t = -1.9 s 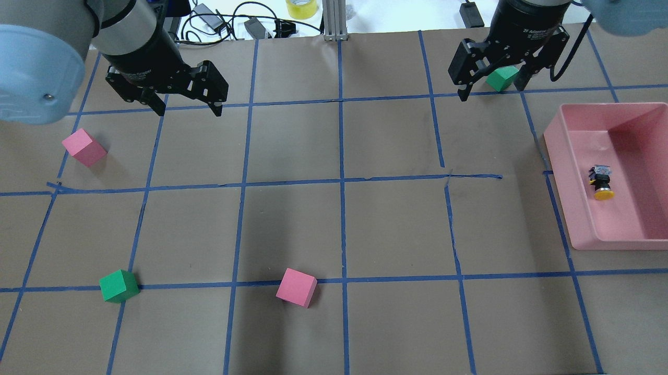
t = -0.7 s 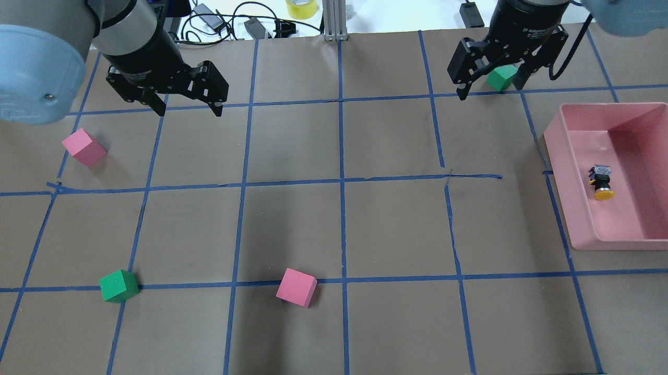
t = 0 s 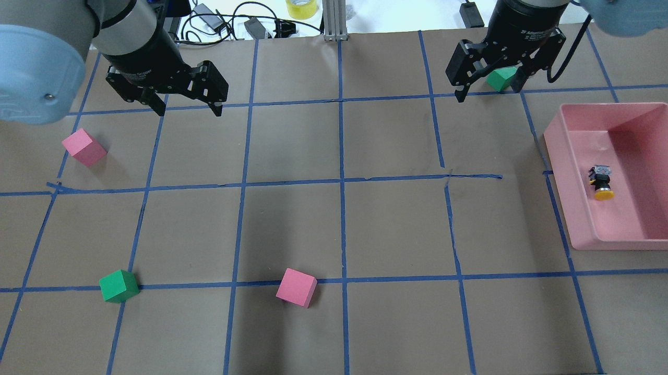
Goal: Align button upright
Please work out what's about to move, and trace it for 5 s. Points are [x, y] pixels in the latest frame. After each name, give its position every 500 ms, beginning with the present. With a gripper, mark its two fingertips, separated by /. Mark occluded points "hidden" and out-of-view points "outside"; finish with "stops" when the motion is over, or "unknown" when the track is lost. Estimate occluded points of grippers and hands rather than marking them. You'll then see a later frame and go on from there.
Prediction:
robot's right gripper: [460, 98]/[512, 89] [472, 94]/[523, 86] [550, 100]/[599, 98] [596, 118]/[642, 114] [598, 143]/[646, 141] [600, 164]/[647, 164] [603, 176]/[647, 176] [601, 185]/[642, 183] [596, 189]/[635, 188] [592, 193]/[629, 192] [598, 198]/[617, 197]

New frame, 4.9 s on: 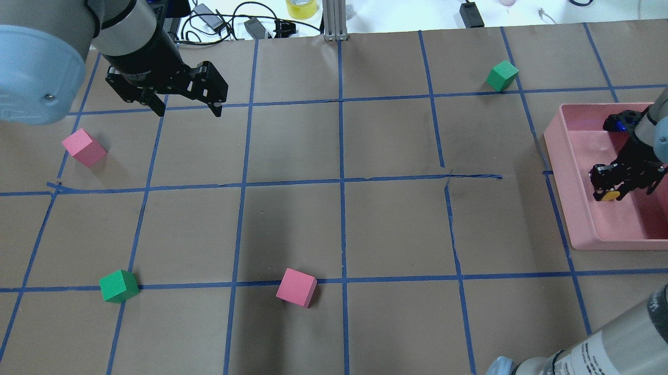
black push button with yellow cap: [607, 184] [611, 182] [626, 161] [605, 116] [502, 119] [398, 123] [340, 132] [334, 138] stops
robot's right gripper: [596, 197]/[620, 196] [601, 194]/[619, 194] [618, 174]/[637, 173] [593, 128]/[613, 125] [484, 113]/[503, 113] [369, 129]/[386, 133] [330, 142]/[346, 143] [327, 149]/[343, 150] [323, 149]/[346, 149] [327, 140]/[363, 134] [394, 122]/[437, 114]

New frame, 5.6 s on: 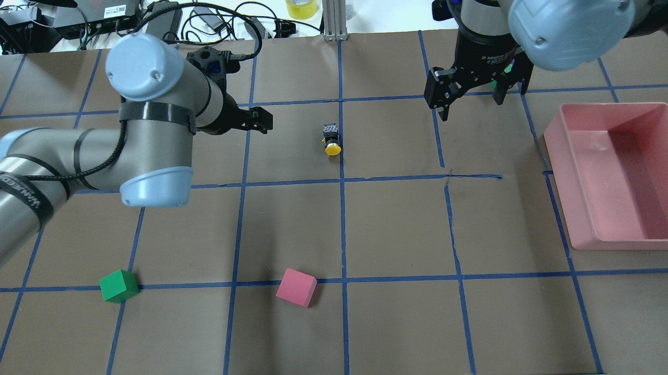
black push button with yellow cap: [332, 140] [332, 140] [332, 140] hidden hidden hidden hidden hidden hidden hidden [328, 125]
robot's left gripper: [221, 128]/[263, 127] [260, 134]/[298, 135] [285, 142]/[321, 142] [304, 144]/[337, 141] [314, 146]/[345, 142] [315, 144]/[346, 142] [318, 144]/[341, 143] [320, 147]/[341, 146] [324, 145]/[339, 144] [326, 131]/[342, 130] [320, 132]/[337, 129]
robot's right gripper: [443, 117]/[494, 102] [425, 117]/[476, 108] [438, 114]/[491, 107] [453, 108]/[507, 102] [455, 112]/[509, 106] [465, 113]/[520, 105] [469, 122]/[525, 112] stops

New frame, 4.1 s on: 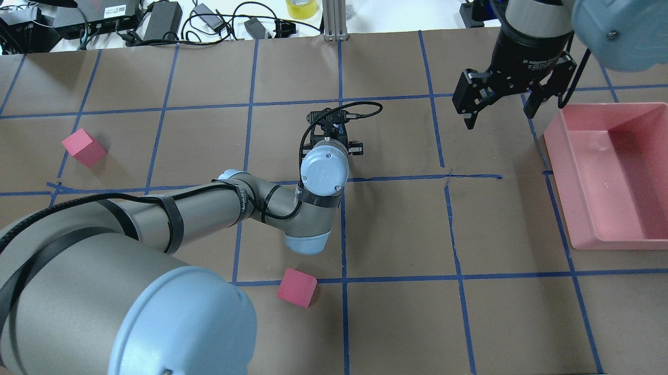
black push button with yellow cap: hidden hidden [328, 126] [336, 141] [344, 155] [349, 165] stops
robot's left gripper: [325, 142]/[340, 141] [325, 129]/[341, 128] [320, 134]/[336, 130] [335, 149]/[348, 138] [342, 165]/[351, 151] [349, 175]/[358, 160] [345, 179]/[355, 161] [330, 174]/[349, 142] [288, 146]/[315, 117] [234, 129]/[273, 115] [187, 108]/[236, 105]

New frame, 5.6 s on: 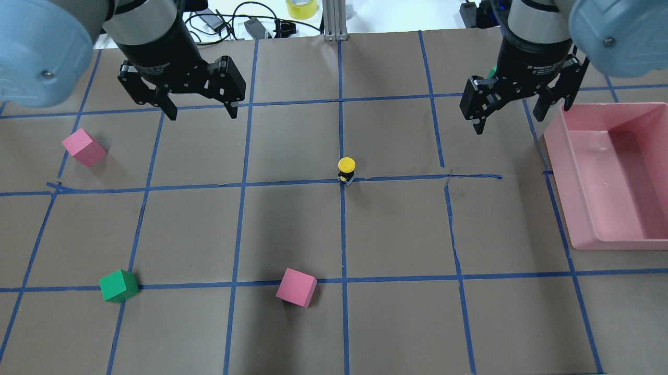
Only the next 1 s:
robot's right gripper: [479, 130]/[534, 118] [465, 121]/[521, 112] [462, 119]/[518, 110]

